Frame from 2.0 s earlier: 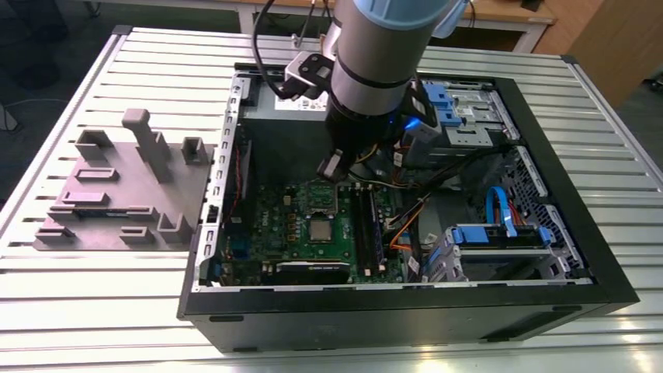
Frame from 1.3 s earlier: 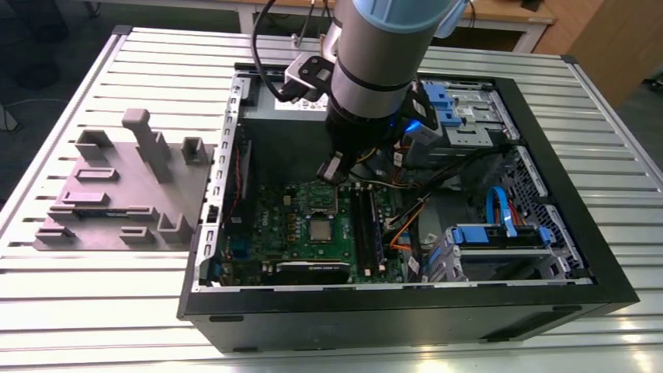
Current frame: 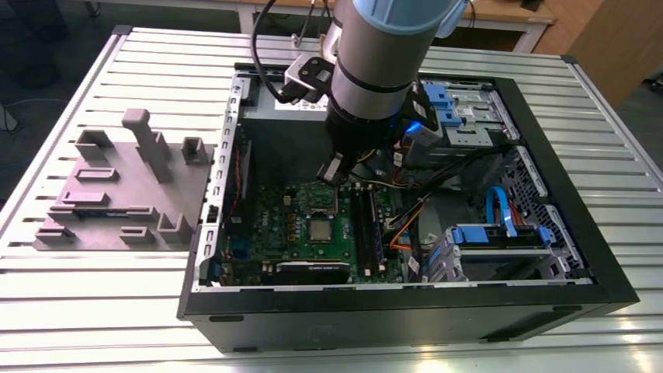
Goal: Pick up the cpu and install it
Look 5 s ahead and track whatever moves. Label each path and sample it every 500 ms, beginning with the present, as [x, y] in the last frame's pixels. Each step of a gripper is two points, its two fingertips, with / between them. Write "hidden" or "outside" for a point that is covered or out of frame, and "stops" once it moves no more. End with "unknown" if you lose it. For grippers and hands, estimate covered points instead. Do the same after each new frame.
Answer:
metal CPU socket load plate: [320, 197] [320, 198] [320, 199] [320, 201] [320, 201] [320, 201] [320, 202] [320, 203] [320, 204] [320, 207] [320, 225]
gripper: [343, 181]/[343, 181] [343, 184]/[343, 184] [343, 186]/[343, 186] [343, 187]/[343, 187] [343, 187]/[343, 188] [343, 188]/[343, 188] [343, 189]/[343, 189] [343, 190]/[343, 190] [343, 192]/[343, 192] stops

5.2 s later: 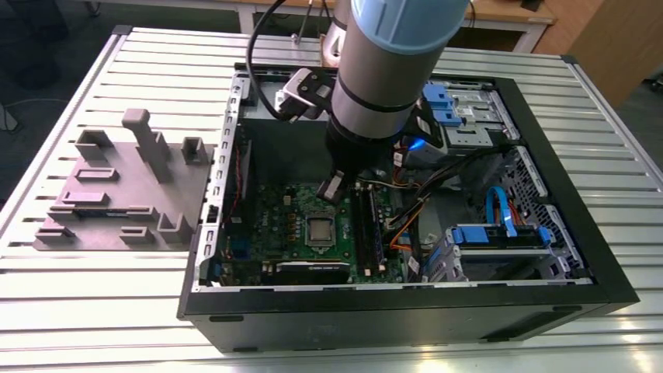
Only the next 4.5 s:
gripper: [344, 196]/[343, 196] [344, 196]/[343, 197] [344, 198]/[344, 198] [343, 203]/[343, 203] [335, 204]/[335, 204] [333, 208]/[333, 208] stops

